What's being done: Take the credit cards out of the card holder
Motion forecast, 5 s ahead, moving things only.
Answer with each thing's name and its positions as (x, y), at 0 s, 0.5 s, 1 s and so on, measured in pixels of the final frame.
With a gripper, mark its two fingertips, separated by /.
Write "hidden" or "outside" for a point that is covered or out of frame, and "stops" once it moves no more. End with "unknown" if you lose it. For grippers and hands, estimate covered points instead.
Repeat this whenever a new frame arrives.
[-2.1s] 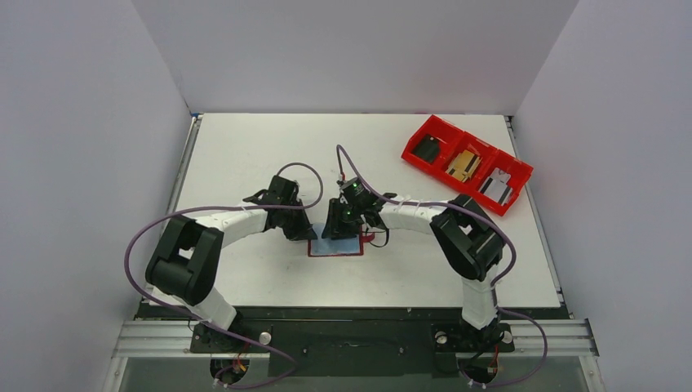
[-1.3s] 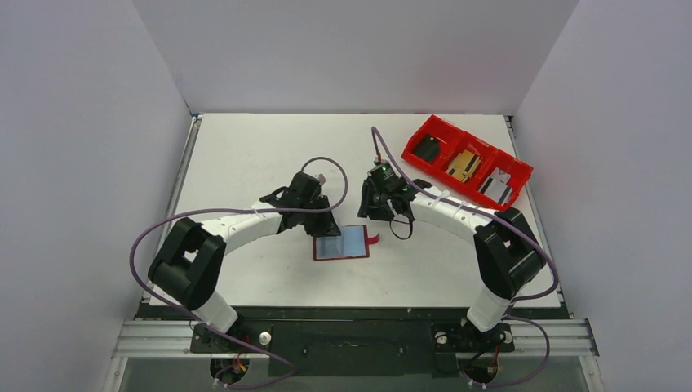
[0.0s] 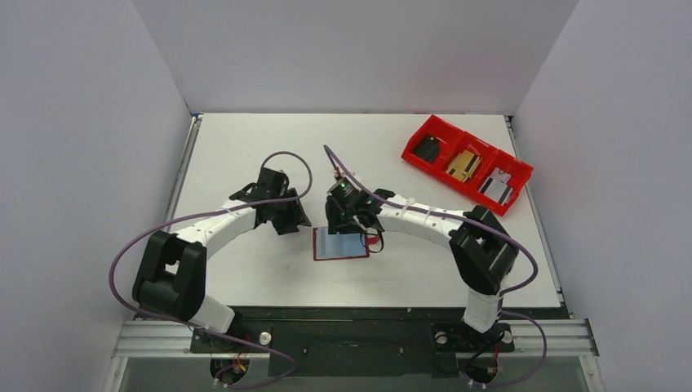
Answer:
robot's left gripper: (300, 229)/(309, 224) (294, 231)/(303, 227) (299, 236)/(308, 232) (315, 241)/(322, 237) (326, 242)/(330, 240) (328, 240)/(328, 240) (339, 236)/(339, 236) (360, 237)/(364, 236) (347, 227)/(352, 226) (314, 239)/(315, 239) (322, 247)/(322, 247)
robot's right gripper: (326, 232)/(337, 232) (321, 242)/(334, 241) (327, 242)/(330, 242) (330, 242)/(330, 242) (330, 241)/(330, 241) (329, 238)/(339, 238) (353, 216)/(365, 217) (374, 226)/(386, 228) (371, 226)/(382, 228) (330, 235)/(338, 236) (329, 235)/(337, 236)

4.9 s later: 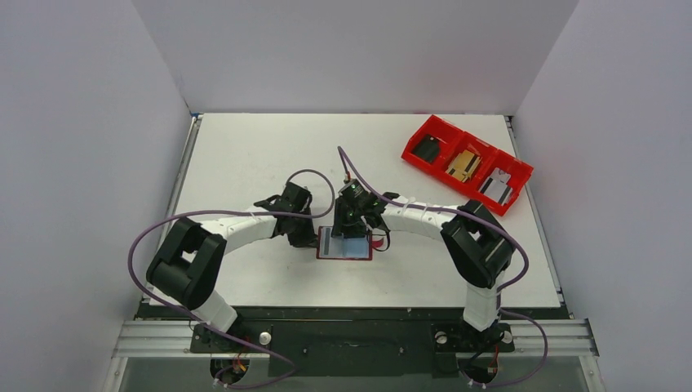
red card holder: (345, 243) (354, 244) (358, 245) stops
silver card with black stripe: (333, 243) (342, 244) (345, 245) (346, 245) (346, 245) (347, 245) (349, 244) (349, 244) (351, 243) (354, 242) (356, 241)
robot's left gripper: (317, 245)/(318, 245) (325, 249)/(325, 249) (332, 240)/(332, 240) (334, 243)/(334, 243) stops
robot's right gripper: (328, 236)/(337, 237) (336, 235)/(344, 237) (338, 236)/(346, 238) (344, 238)/(349, 240) (346, 242)/(349, 243) (346, 241)/(349, 242) (351, 240)/(353, 242) (351, 238)/(352, 239) (353, 240)/(353, 240) (360, 239)/(360, 239) (356, 237)/(359, 239)

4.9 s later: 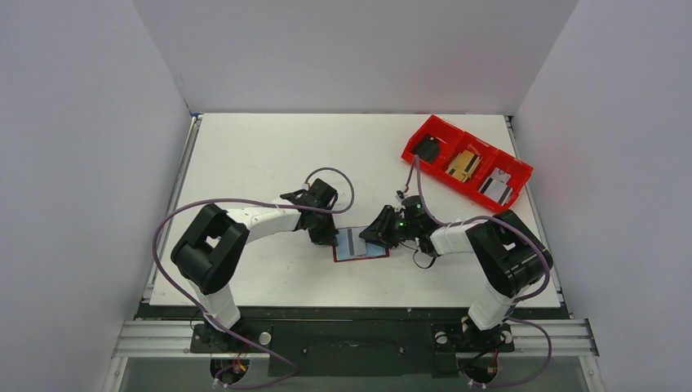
silver card with black stripe: (357, 241) (355, 241) (365, 239) (379, 237) (384, 219) (428, 166) (470, 169) (504, 175) (498, 184) (498, 185) hidden
robot's left gripper: (337, 244)/(337, 244) (337, 244)/(337, 244) (337, 244)/(337, 244) (337, 243)/(337, 243) (337, 228)/(343, 226) (328, 225)/(334, 223) stops
robot's right gripper: (358, 236)/(360, 239) (354, 238)/(355, 239) (365, 233)/(365, 233) (378, 230)/(378, 230) (383, 214)/(383, 214) (430, 160)/(430, 160) (499, 164)/(499, 164) (515, 174)/(515, 174) (510, 180)/(510, 180) (496, 171)/(507, 178) (466, 153)/(479, 163)

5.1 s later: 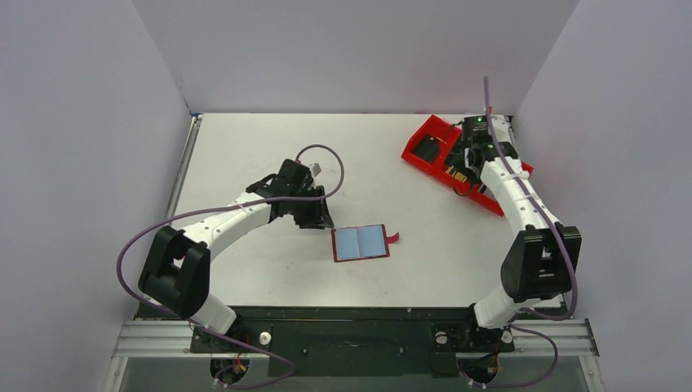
red card holder: (361, 244) (361, 244) (362, 244) (362, 244) (361, 243) (360, 243) (358, 241) (355, 240) (348, 239) (340, 239) (333, 239)
robot's left gripper: (326, 226)/(332, 225) (313, 232)/(319, 230) (306, 238)/(313, 236) (306, 239)/(312, 237) (306, 239)/(313, 236) (317, 241)/(323, 238) (323, 245)/(329, 242) (327, 247)/(333, 243) (331, 241)/(331, 241) (318, 239)/(318, 239) (313, 240)/(313, 240)
robot's right gripper: (448, 163)/(462, 172) (365, 209)/(380, 212) (333, 236)/(350, 235) (333, 247)/(349, 245) (338, 244)/(338, 244) (338, 242)/(338, 242) (340, 237)/(340, 237) (337, 235)/(337, 235) (335, 233)/(337, 234) (340, 232)/(349, 235) (355, 231)/(366, 233)

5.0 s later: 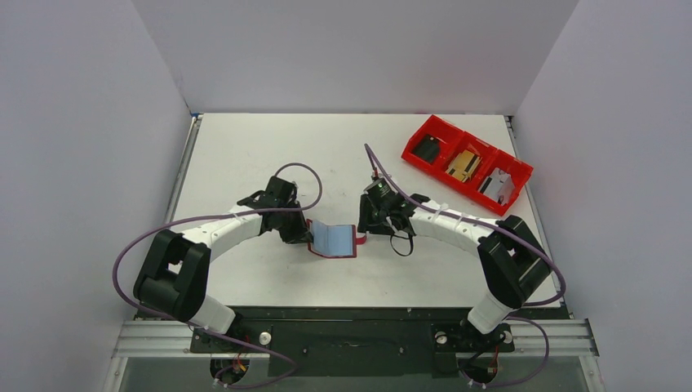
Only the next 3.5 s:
robot's left gripper: (313, 240)/(313, 240) (313, 240)/(313, 240) (316, 239)/(316, 239) (331, 233)/(337, 232) (341, 236)/(348, 234) (342, 239)/(355, 234) (339, 235)/(354, 229) (325, 221)/(341, 215)

